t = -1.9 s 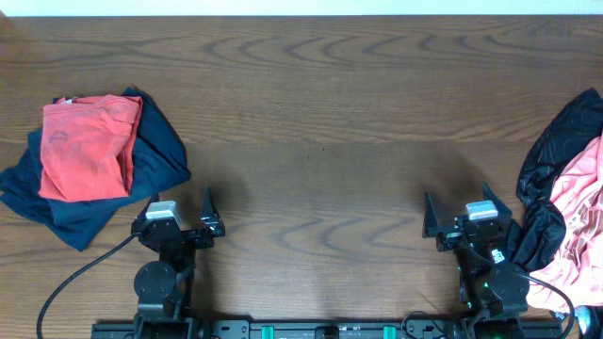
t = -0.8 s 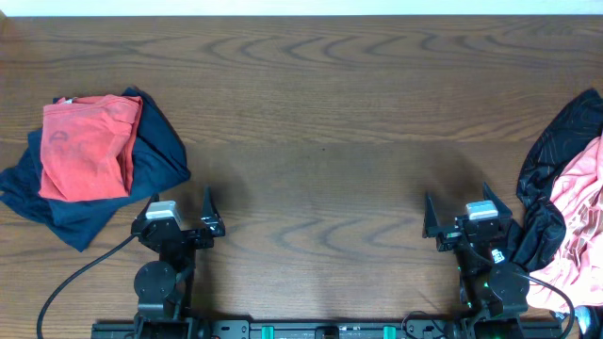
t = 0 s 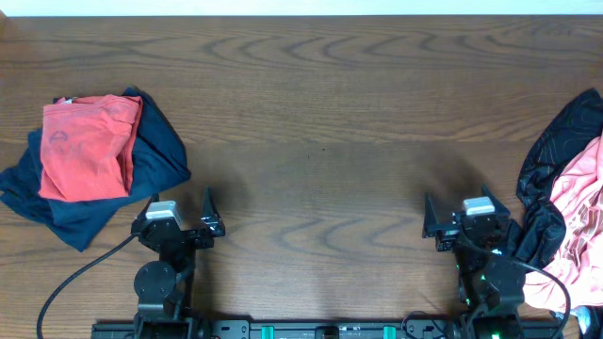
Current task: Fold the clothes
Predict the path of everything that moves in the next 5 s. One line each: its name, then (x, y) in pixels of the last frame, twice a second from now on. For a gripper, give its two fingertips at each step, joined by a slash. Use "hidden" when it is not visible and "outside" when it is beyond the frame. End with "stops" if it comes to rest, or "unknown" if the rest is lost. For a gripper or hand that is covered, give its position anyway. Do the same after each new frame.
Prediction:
pink printed t-shirt: (579, 234) (579, 234) (579, 234) (579, 234) (579, 234) (577, 231) (588, 200) (543, 166) (471, 163) (454, 169) (451, 169)
black patterned jersey: (562, 207) (562, 207) (562, 207) (562, 207) (562, 207) (562, 207) (557, 209) (548, 213) (538, 216) (532, 218) (530, 218)
robot's left gripper: (159, 195)/(207, 190) (163, 197)/(210, 191) (165, 196)/(213, 188) (165, 192)/(215, 185) (166, 193)/(215, 185) (166, 193)/(215, 185) (166, 193)/(216, 185) (166, 193)/(216, 185) (167, 193)/(216, 185) (190, 169)/(235, 161) (260, 174)/(299, 174)
robot's right gripper: (427, 194)/(478, 187) (435, 194)/(486, 192) (448, 186)/(499, 193) (501, 230)/(530, 257) (511, 262)/(534, 291) (518, 276)/(518, 276) (571, 193)/(571, 193) (488, 98)/(488, 98) (346, 130)/(355, 125) (418, 129)/(459, 136) (457, 157)/(504, 176)

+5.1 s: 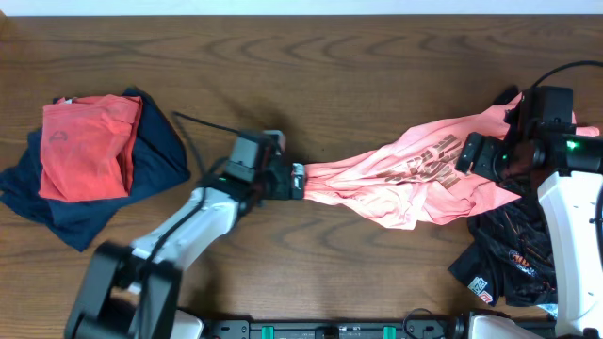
pink printed t-shirt: (450, 169) (408, 154) (366, 139) (338, 137) (330, 137) (328, 138) (324, 140) (320, 142) (322, 143) (318, 151) (301, 169)
black patterned jersey: (529, 218) (508, 221) (486, 224) (481, 224) (482, 224) (482, 224) (483, 224) (483, 224) (495, 225) (510, 224) (514, 220)
robot's left gripper: (271, 176)/(309, 178) (318, 180)/(319, 180) (219, 85)/(220, 85) (208, 146)/(246, 132) (246, 153)/(283, 147) (259, 158)/(260, 158) (236, 187)/(236, 187) (218, 187)/(239, 179) (234, 158)/(263, 151) (242, 176)/(244, 176) (202, 203)/(203, 203)
robot's right gripper: (460, 159)/(507, 178) (476, 175)/(508, 188) (459, 192)/(459, 192) (428, 192)/(428, 192) (402, 208)/(402, 208) (403, 207)/(403, 207) (404, 209)/(404, 209) (397, 210)/(397, 210) (461, 195)/(461, 195) (519, 214)/(520, 215) (523, 206)/(525, 209)

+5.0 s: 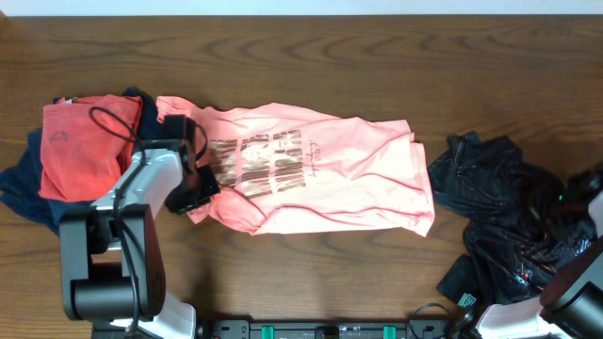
pink printed t-shirt: (301, 169) (301, 170) (301, 170) (301, 170) (301, 170) (317, 158) (328, 142) (328, 126) (327, 127) (326, 127) (323, 134)
black patterned jersey: (514, 220) (509, 220) (524, 226) (539, 234) (544, 252) (545, 256) (544, 255) (543, 250) (541, 249) stops
robot's left gripper: (202, 203)/(203, 203) (209, 203)/(210, 202) (209, 203)/(210, 202) (208, 203)/(212, 201) (208, 203)/(212, 201) (208, 202)/(212, 200) (218, 182)/(222, 180) (216, 195)/(225, 191) (212, 202)/(231, 193) (221, 201)/(222, 200) (221, 213)/(222, 212)
robot's right gripper: (523, 206)/(525, 209) (459, 169)/(460, 170) (510, 167)/(512, 169) (501, 132)/(523, 147) (394, 130)/(416, 134) (390, 132)/(390, 132) (431, 40)/(455, 44) (460, 121)/(507, 134) (449, 159)/(488, 178) (458, 160)/(468, 166) (477, 166)/(477, 166)

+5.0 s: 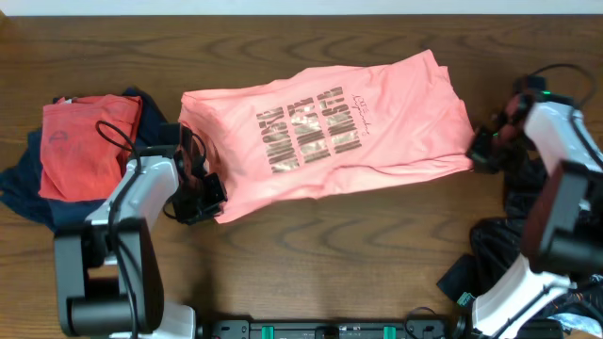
pink printed t-shirt: (323, 134) (341, 144) (341, 144) (341, 146) (341, 148) (341, 150) (343, 150) (343, 151) (343, 151) (342, 151) (356, 158)
robot's left gripper: (221, 213)/(222, 212) (212, 213)/(213, 212) (218, 224)/(240, 214) (244, 229)/(259, 224) (243, 251)/(244, 251) (224, 209)/(225, 208) (218, 197)/(219, 196) (216, 201)/(217, 200) (208, 208)/(222, 197) (205, 204)/(225, 190) (203, 183)/(224, 171)
robot's right gripper: (477, 166)/(477, 166) (506, 150)/(506, 150) (506, 150)/(506, 150) (506, 151)/(506, 151) (509, 158)/(509, 158) (503, 135)/(503, 135) (481, 122)/(481, 122) (462, 110)/(476, 115) (474, 133)/(496, 143) (476, 157)/(481, 159) (502, 193)/(502, 193)

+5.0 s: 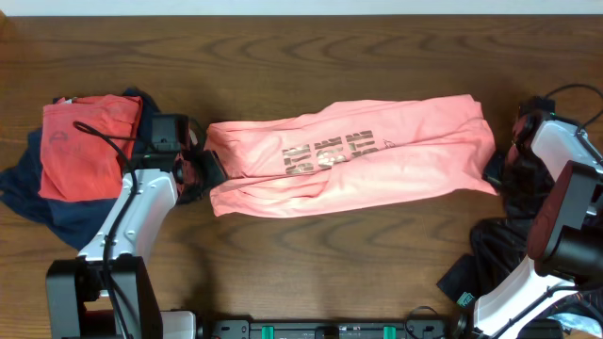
pink printed t-shirt: (356, 158) (364, 161) (365, 162) (367, 163) stops
robot's left gripper: (203, 183)/(224, 171) (197, 139)/(223, 128) (208, 135)/(232, 126) (226, 140)/(227, 140) (226, 149)/(227, 149) stops
robot's right gripper: (502, 193)/(502, 193) (493, 178)/(518, 193) (491, 156)/(515, 171) (482, 145)/(502, 155) (458, 70)/(492, 79) (437, 85)/(470, 93) (447, 101)/(455, 103) (448, 104)/(457, 107) (453, 100)/(477, 106) (460, 101)/(487, 107) (460, 105)/(478, 110)

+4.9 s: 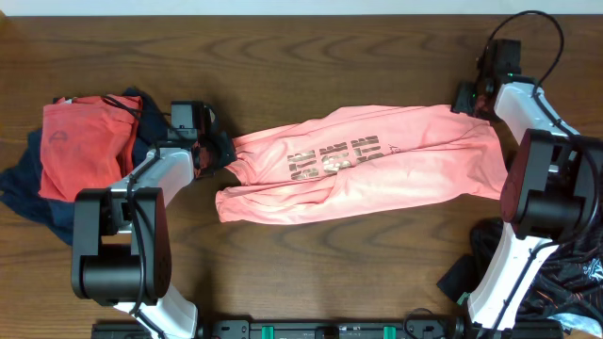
pink printed t-shirt: (369, 165) (369, 165) (372, 168) (376, 175) (374, 182) stops
robot's left gripper: (226, 152)/(227, 152) (226, 151)/(227, 151) (227, 154)/(227, 154) (218, 190)/(218, 189) (212, 219)/(225, 209) (216, 224)/(232, 213) stops
robot's right gripper: (458, 103)/(482, 109) (469, 109)/(469, 109) (493, 110)/(493, 110) (505, 143)/(505, 143) (515, 163)/(528, 167) (478, 154)/(507, 161) (463, 169)/(498, 176) (478, 170)/(488, 171) (476, 167)/(487, 169) (478, 148)/(507, 151) (472, 158)/(500, 161)

